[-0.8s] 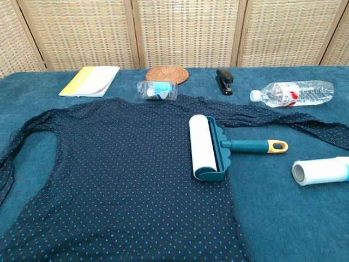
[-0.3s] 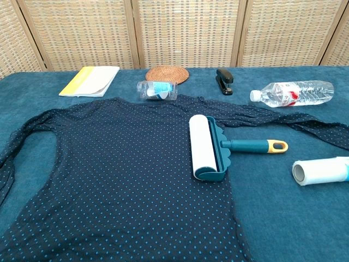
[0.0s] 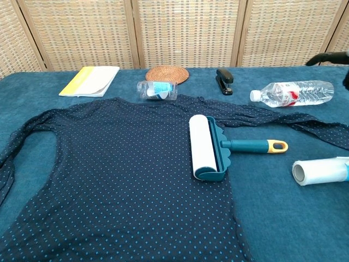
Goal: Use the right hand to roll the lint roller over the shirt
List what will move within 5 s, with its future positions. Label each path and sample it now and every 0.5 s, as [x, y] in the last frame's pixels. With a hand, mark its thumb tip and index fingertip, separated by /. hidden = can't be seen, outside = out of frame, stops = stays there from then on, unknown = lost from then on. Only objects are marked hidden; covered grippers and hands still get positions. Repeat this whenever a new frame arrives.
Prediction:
teal lint roller with yellow-tipped handle: [222, 147] [222, 147] [222, 147] [222, 147] [217, 143] [215, 119] [210, 121] [194, 142] [175, 165] [168, 178] [210, 139]
right robot hand: [347, 89]/[307, 64] [298, 128]/[272, 105] [264, 152]/[248, 133] [254, 153]/[241, 138] [246, 143]/[235, 130] [243, 106]/[228, 101] [237, 104]/[222, 98] [222, 124]/[207, 118] [205, 146]/[189, 140] [197, 155]/[180, 150] [229, 118]/[215, 115]

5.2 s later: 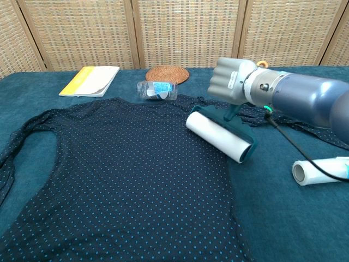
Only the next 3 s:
teal lint roller with yellow-tipped handle: [227, 124] [204, 144] [173, 174] [169, 182] [215, 138] [239, 126] [237, 132]
right robot hand: [244, 105]/[231, 102] [222, 127]/[210, 123] [192, 160]/[179, 153] [191, 172]/[175, 162] [234, 125]/[221, 120] [256, 112]/[244, 107] [283, 90]/[224, 58]

